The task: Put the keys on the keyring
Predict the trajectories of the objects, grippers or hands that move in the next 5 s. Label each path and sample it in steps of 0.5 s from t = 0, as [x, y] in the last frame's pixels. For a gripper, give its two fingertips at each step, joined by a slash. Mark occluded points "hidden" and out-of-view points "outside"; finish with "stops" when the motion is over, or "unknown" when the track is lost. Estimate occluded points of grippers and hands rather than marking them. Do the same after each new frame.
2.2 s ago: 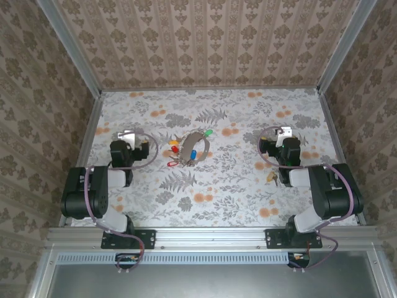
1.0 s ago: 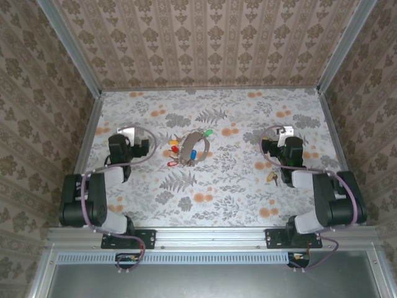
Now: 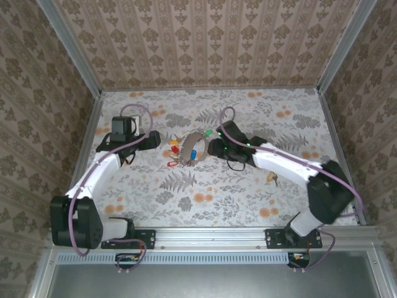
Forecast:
large metal keyring with tagged keys: [194, 148] [194, 148] [194, 148] [195, 149] [195, 149] [195, 149] [195, 149] [195, 149] [196, 150] [196, 150] [213, 153]
robot's left gripper: [135, 140]/[156, 137] [136, 142]/[156, 138] [134, 142]/[155, 138] [134, 143]/[155, 139] [135, 146]/[155, 142] [135, 148]/[156, 144] [135, 148]/[156, 144] [136, 149]/[157, 145] [144, 149]/[163, 145] [157, 143]/[174, 138] [183, 158]/[199, 156]
robot's right gripper: [212, 149]/[222, 152] [189, 154]/[197, 156] [191, 152]/[201, 153] [197, 152]/[201, 152] [194, 153]/[203, 153] [195, 153]/[205, 155] [196, 155]/[203, 156] [200, 156]/[201, 156] [200, 153]/[207, 154] [203, 144]/[212, 145] [231, 156]/[240, 155]

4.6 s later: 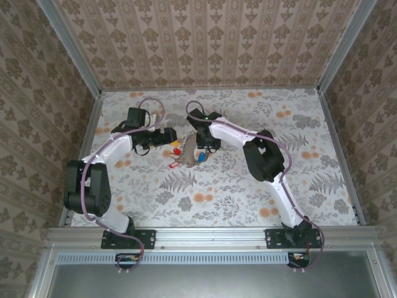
large metal keyring with tagged keys: [197, 150] [219, 154] [227, 155] [235, 154] [239, 154] stops
robot's left gripper: [158, 143]/[175, 138] [193, 164]/[207, 164] [207, 170]/[217, 170] [238, 174]/[247, 176] [223, 153]/[230, 157] [192, 147]/[202, 148] [186, 148]/[198, 150] [183, 143]/[196, 145] stops
robot's right gripper: [205, 147]/[215, 147] [236, 153]/[245, 153] [237, 152]/[246, 153] [232, 139]/[241, 141] [238, 136]/[248, 140] [250, 158]/[260, 162] [253, 157]/[262, 159] [251, 155]/[260, 156] [245, 154]/[256, 153] [254, 152]/[263, 151] [258, 157]/[267, 157]

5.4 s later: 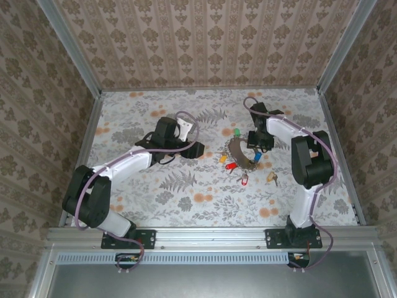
large metal keyring with tagged keys: [242, 154] [239, 155] [231, 159] [227, 161] [228, 161] [229, 159] [230, 157] [228, 153] [224, 149] [214, 145] [211, 151]
robot's left gripper: [192, 144]/[203, 148] [194, 145]/[204, 149] [191, 153]/[201, 157] [192, 153]/[203, 158] [192, 153]/[203, 158] [194, 146]/[205, 151] [196, 142]/[207, 147] [192, 136]/[203, 140] [194, 122]/[203, 132] [195, 134]/[198, 150] [196, 136]/[198, 152]
robot's right gripper: [253, 148]/[263, 149] [249, 151]/[255, 151] [245, 158]/[255, 163] [236, 166]/[243, 175] [239, 172]/[242, 175] [242, 167]/[244, 169] [247, 162]/[247, 162] [238, 145]/[239, 145] [224, 130]/[225, 130] [219, 133]/[219, 133] [215, 136]/[215, 136]

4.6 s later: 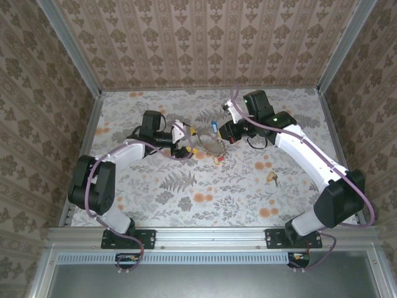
large metal keyring with tagged keys: [212, 145] [210, 152] [209, 160] [211, 167] [213, 175] [209, 188] [204, 200] stops
robot's left gripper: [196, 135]/[198, 151] [196, 135]/[198, 151] [202, 134]/[201, 150] [207, 137]/[203, 155] [209, 140]/[204, 157] [215, 146]/[209, 163] [216, 153]/[210, 167] [185, 146]/[188, 161] [170, 178]/[181, 180] [178, 201]/[190, 201] [187, 199]/[199, 198]
robot's right gripper: [218, 133]/[219, 133] [214, 137]/[214, 137] [212, 141]/[212, 140] [214, 150]/[214, 150] [214, 154]/[214, 154] [212, 159]/[212, 159] [215, 160]/[215, 160] [203, 172]/[210, 167] [203, 186]/[212, 184] [213, 176]/[222, 177] [213, 188]/[223, 189]

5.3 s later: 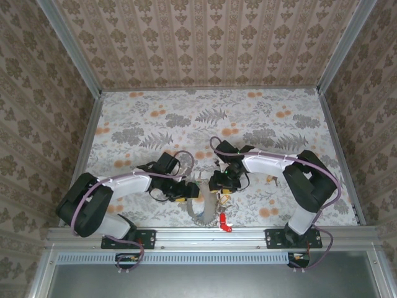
large metal keyring with tagged keys: [203, 202] [205, 202] [205, 202] [203, 192] [201, 184] [198, 176] [196, 169] [199, 164] stops
robot's left gripper: [188, 200]/[199, 197] [190, 199]/[200, 196] [192, 197]/[198, 195] [196, 188]/[196, 188] [191, 162]/[191, 162] [188, 164]/[188, 164] [185, 163]/[185, 163] [188, 159]/[188, 159] stops
robot's right gripper: [212, 191]/[222, 192] [209, 191]/[215, 192] [208, 189]/[213, 190] [208, 185]/[213, 186] [216, 160]/[223, 156] [225, 166]/[229, 153] [220, 180]/[221, 165] [218, 176]/[220, 167] [220, 170]/[222, 165] [218, 169]/[219, 164] [216, 164]/[219, 158]

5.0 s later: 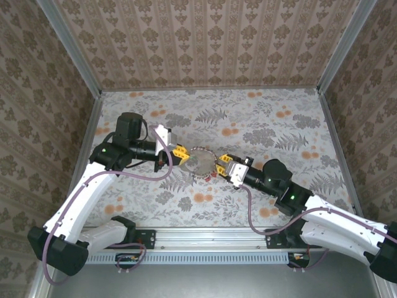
large metal keyring with tagged keys: [200, 163] [200, 161] [200, 163] [199, 163] [200, 164] [200, 165] [200, 165] [199, 166] [204, 165] [212, 163] [215, 169]
robot's left gripper: [189, 156]/[189, 157] [189, 156]/[189, 156] [188, 157]/[188, 157] [189, 157]/[189, 157] [189, 157]/[189, 158] [189, 158]/[189, 158] [189, 158]/[189, 158] [189, 156]/[189, 156] [191, 150]/[192, 155] [186, 146]/[187, 157] [206, 157]/[205, 165]

